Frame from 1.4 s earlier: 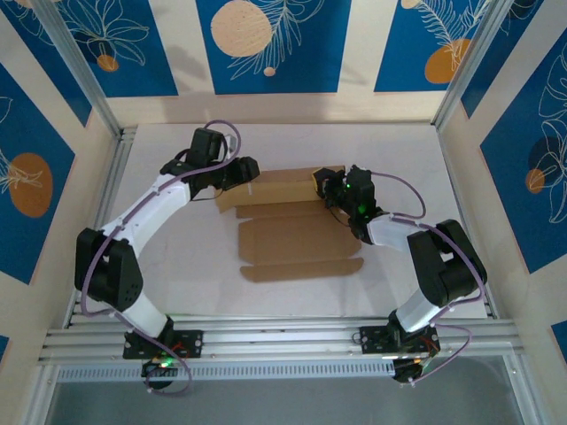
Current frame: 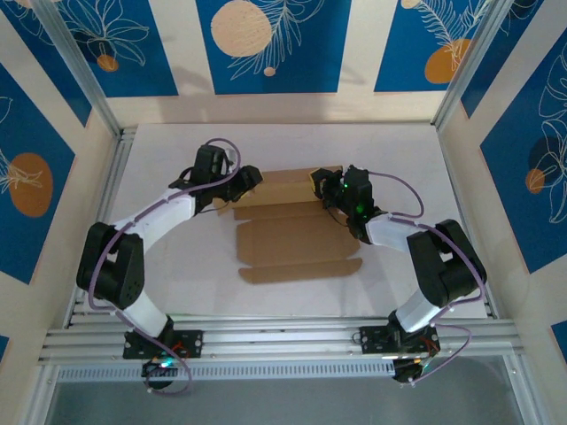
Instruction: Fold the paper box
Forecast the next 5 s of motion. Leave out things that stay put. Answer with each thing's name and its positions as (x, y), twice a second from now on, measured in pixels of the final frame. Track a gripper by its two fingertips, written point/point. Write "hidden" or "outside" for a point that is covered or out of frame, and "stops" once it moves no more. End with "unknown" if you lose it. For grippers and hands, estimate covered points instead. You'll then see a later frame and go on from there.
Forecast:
robot's left gripper: (252, 187)/(263, 179) (260, 178)/(261, 177) (253, 187)/(261, 178) (229, 198)/(239, 195) (239, 212)/(249, 208) (237, 216)/(250, 211) (245, 209)/(258, 203) (255, 203)/(266, 198) (261, 204)/(271, 198) (255, 208)/(267, 203) (223, 192)/(237, 190)

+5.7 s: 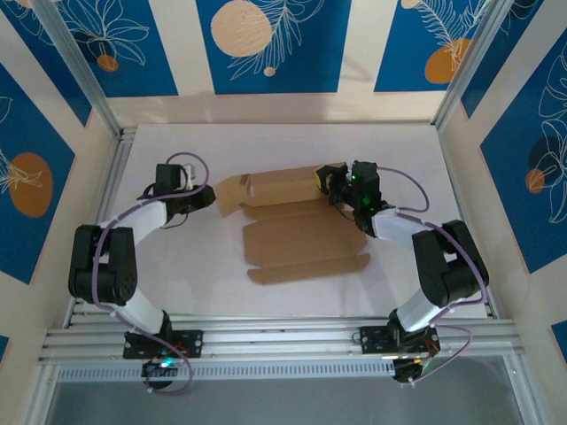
brown cardboard box: (298, 220) (301, 221) (301, 221) (299, 221) (297, 221) (295, 222) (290, 224) (283, 228) (282, 230) (285, 232) (287, 233)
robot's left gripper: (204, 199)/(214, 195) (232, 202)/(243, 201) (238, 201)/(251, 202) (243, 199)/(256, 204) (245, 196)/(260, 203) (244, 194)/(252, 197) (243, 191)/(249, 192) (240, 190)/(242, 191) (239, 189)/(241, 190) (230, 192)/(248, 195) (228, 202)/(245, 205)
robot's right gripper: (315, 171)/(315, 172) (314, 171)/(314, 172) (311, 171)/(311, 172) (310, 171)/(310, 172) (309, 171)/(309, 172) (308, 172)/(308, 173) (306, 174)/(306, 176) (303, 182)/(303, 183) stops

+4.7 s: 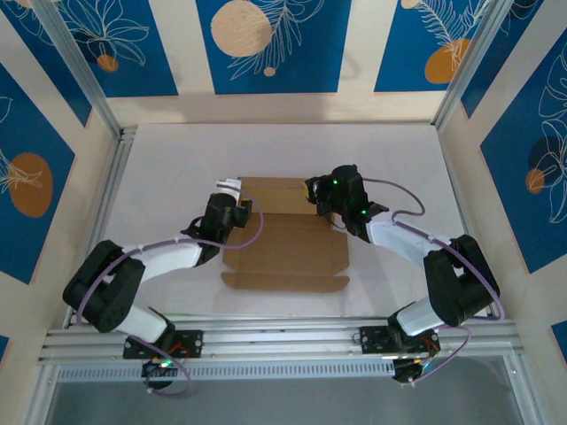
robot's left gripper: (226, 195)/(246, 199) (231, 207)/(246, 209) (239, 199)/(241, 200) (229, 203)/(242, 203) (216, 194)/(236, 195) (204, 182)/(227, 178) (227, 186)/(242, 183) (233, 192)/(241, 190) stops
robot's right gripper: (305, 184)/(305, 185) (305, 183)/(305, 184) (304, 185)/(304, 186) (301, 184)/(301, 185) (302, 179)/(303, 180) (304, 182)/(305, 183) (303, 183)/(304, 184) (302, 184)/(303, 185) (309, 180)/(320, 202) (328, 179)/(339, 193) (309, 177)/(320, 185)

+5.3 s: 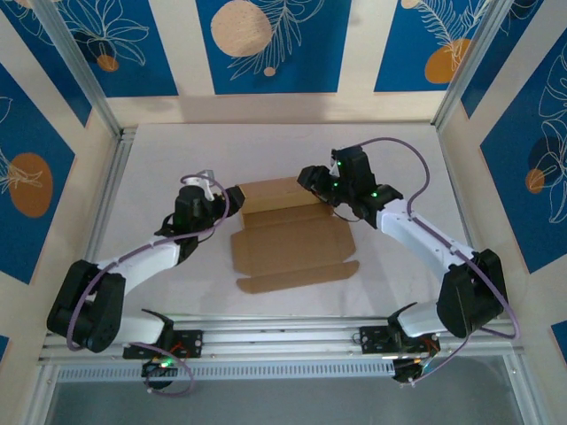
brown cardboard box: (292, 233) (293, 233) (293, 233) (309, 227) (319, 213) (324, 205) (322, 205) (307, 199) (294, 209) (286, 215) (286, 215)
robot's left gripper: (228, 195)/(241, 190) (223, 165)/(241, 161) (252, 168)/(266, 165) (268, 187)/(277, 182) (265, 207)/(275, 200) (226, 190)/(239, 183) (215, 194)/(228, 187) (198, 188)/(213, 181) (193, 192)/(210, 183) (211, 190)/(226, 184) (239, 186)/(254, 192)
robot's right gripper: (300, 178)/(310, 185) (314, 187)/(318, 190) (314, 194)/(319, 196) (298, 181)/(302, 183) (273, 171)/(283, 174) (288, 178)/(308, 179) (285, 187)/(301, 186) (258, 231)/(271, 219) (249, 232)/(263, 214) (289, 185)/(308, 180) (320, 202)/(339, 201)

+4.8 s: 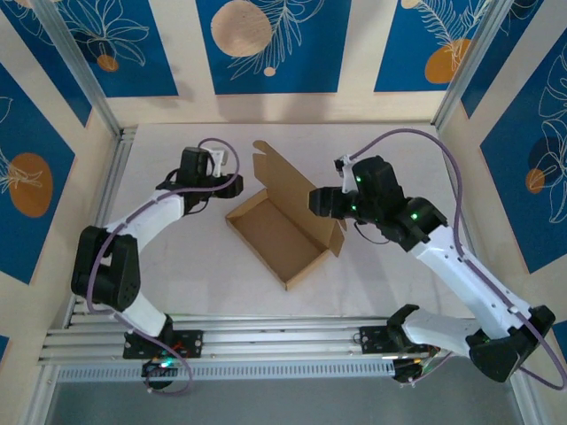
brown cardboard box: (286, 215) (284, 209) (275, 185) (272, 191) stops
robot's left gripper: (225, 182)/(241, 183) (238, 201)/(249, 205) (228, 211)/(232, 212) (221, 216)/(228, 216) (213, 204)/(234, 204) (214, 207)/(230, 206) (214, 209)/(227, 208) (224, 208)/(230, 208) (227, 211)/(229, 211) (219, 216)/(233, 215) (203, 192)/(230, 194)
robot's right gripper: (311, 198)/(330, 196) (329, 201)/(347, 201) (333, 201)/(350, 203) (318, 234)/(334, 234) (309, 213)/(327, 215) (305, 209)/(321, 211) (313, 217)/(324, 218) (314, 217)/(320, 217) (314, 217)/(318, 216) (309, 216)/(326, 214) (313, 186)/(344, 180)

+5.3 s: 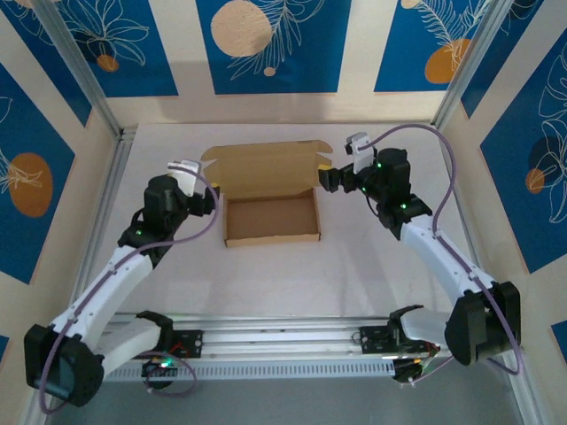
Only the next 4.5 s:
brown cardboard box: (269, 191) (269, 191) (268, 190) (266, 191) (266, 195) (268, 204) (267, 210) (267, 212) (268, 216) (270, 222)
robot's left gripper: (182, 177)/(213, 184) (192, 174)/(216, 182) (203, 168)/(216, 173) (213, 171)/(214, 171) (214, 176)/(214, 176) (215, 191)/(216, 191) (217, 195)/(217, 195) (219, 199)/(219, 199) (222, 202)/(222, 202) (223, 213)/(223, 213)
robot's right gripper: (321, 167)/(350, 152) (313, 176)/(334, 157) (310, 166)/(325, 153) (309, 168)/(316, 162) (308, 170)/(313, 168) (311, 174)/(316, 174) (312, 187)/(317, 187) (313, 188)/(318, 188) (313, 190)/(318, 191) (316, 204)/(322, 205)

